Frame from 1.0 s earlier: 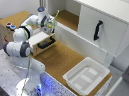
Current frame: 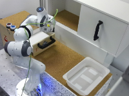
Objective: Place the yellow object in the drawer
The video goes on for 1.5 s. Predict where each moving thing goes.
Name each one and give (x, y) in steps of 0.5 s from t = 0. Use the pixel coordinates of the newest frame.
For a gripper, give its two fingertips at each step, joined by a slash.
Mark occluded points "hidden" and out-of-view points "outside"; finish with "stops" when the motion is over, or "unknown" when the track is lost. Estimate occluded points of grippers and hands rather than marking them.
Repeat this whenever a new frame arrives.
small yellow object: (49, 26) (44, 29) (40, 33) (37, 36)
gripper: (49, 25)/(47, 25) (44, 27)/(42, 28) (42, 32)/(39, 32) (39, 34)/(37, 35)

